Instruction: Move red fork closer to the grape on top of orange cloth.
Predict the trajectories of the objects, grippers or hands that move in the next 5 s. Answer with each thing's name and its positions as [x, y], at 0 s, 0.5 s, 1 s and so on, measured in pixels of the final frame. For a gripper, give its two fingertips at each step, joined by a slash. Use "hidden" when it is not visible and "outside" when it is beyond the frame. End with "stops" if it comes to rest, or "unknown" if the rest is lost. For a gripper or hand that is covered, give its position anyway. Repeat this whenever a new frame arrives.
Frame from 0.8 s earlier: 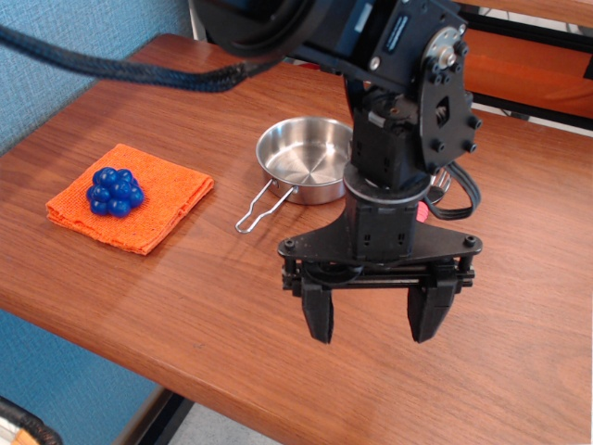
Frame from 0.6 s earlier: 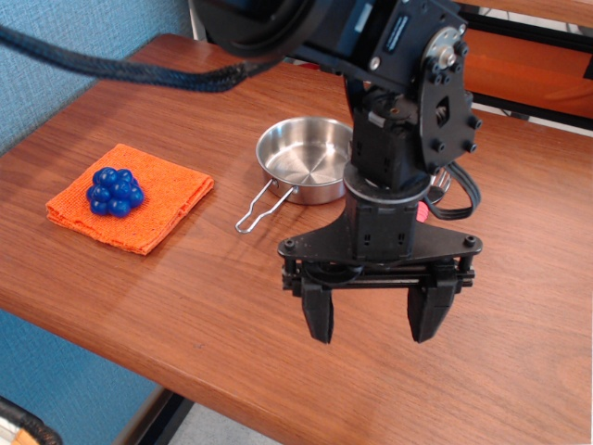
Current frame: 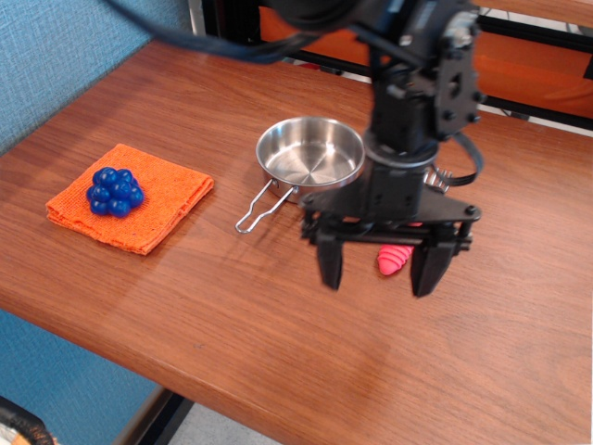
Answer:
red-handled fork: [414, 219] [414, 219] [414, 219] [414, 219] [412, 221] [412, 210] [376, 235] [325, 288] [281, 317] [254, 321] [236, 312]
black gripper: [333, 288]/[420, 296] [355, 236]/[433, 248] [368, 236]/[437, 251] [379, 239]/[435, 251] [387, 239]/[424, 248] [387, 232]/[425, 242] [359, 264]/[402, 261] [329, 326]/[365, 303] [297, 355]/[323, 324] [273, 355]/[295, 324] [255, 345]/[277, 314]

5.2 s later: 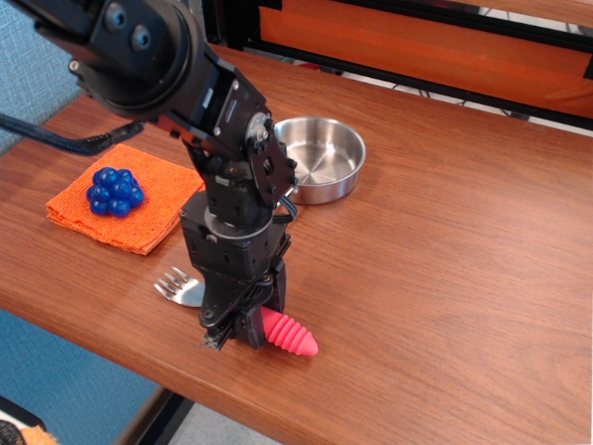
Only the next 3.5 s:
black gripper: [255, 348]/[277, 316] [245, 346]/[284, 294] [235, 313]/[293, 272] [220, 272]/[300, 260] [195, 211]/[272, 218] [169, 173]/[242, 184] [141, 150]/[210, 155] [120, 132]/[185, 132]

